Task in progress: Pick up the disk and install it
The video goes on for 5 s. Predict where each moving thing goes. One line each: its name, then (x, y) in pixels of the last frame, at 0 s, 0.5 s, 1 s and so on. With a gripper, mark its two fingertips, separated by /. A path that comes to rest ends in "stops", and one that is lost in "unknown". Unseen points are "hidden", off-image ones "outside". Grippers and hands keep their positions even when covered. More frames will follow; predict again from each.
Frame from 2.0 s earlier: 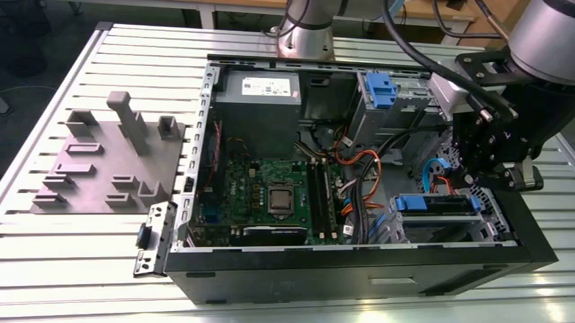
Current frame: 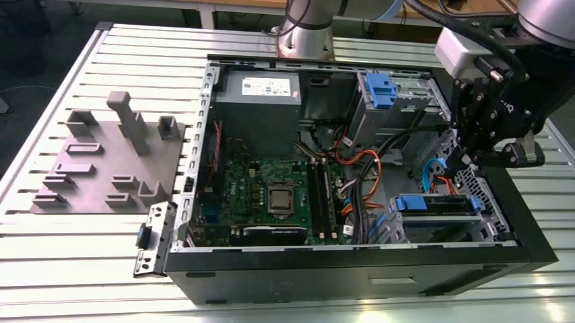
gripper: (455, 165)/(456, 166) (453, 164)/(454, 164) (453, 164)/(454, 166) (448, 162)/(453, 171) (447, 163)/(452, 172) (447, 165)/(451, 174) stops

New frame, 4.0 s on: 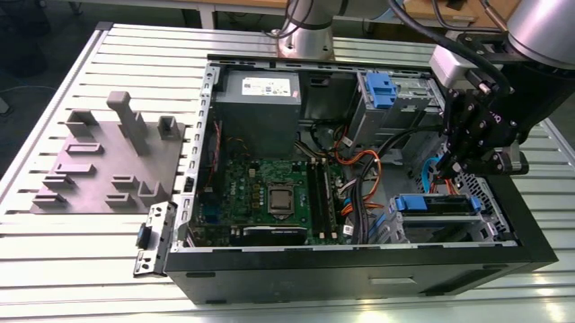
gripper: (445, 170)/(447, 174) (445, 170)/(447, 174) (445, 170)/(447, 174) (447, 174)/(449, 178) (446, 181)/(448, 185) (442, 185)/(444, 189) (443, 190)/(445, 194) stops

